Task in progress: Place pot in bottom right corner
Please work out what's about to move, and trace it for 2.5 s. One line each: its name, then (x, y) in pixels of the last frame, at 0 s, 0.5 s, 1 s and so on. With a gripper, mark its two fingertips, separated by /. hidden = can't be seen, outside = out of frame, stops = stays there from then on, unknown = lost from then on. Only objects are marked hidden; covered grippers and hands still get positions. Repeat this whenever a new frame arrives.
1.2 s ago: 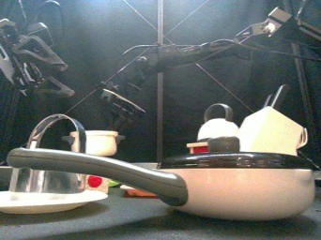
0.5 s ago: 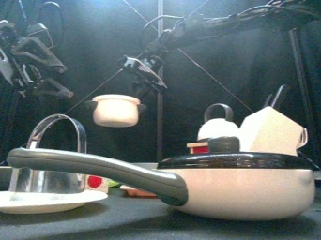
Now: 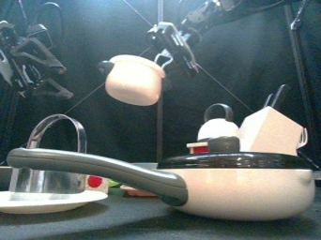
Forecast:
small cream pot with gray handles: (134, 80) (180, 64) (303, 78) (316, 141) (316, 153) (317, 160)
left gripper: (66, 70)/(73, 96) (65, 73)/(71, 98) (62, 77)/(69, 102) (60, 82)/(66, 106) stops
right gripper: (154, 72)/(164, 80) (213, 65)/(225, 77) outside outside outside outside

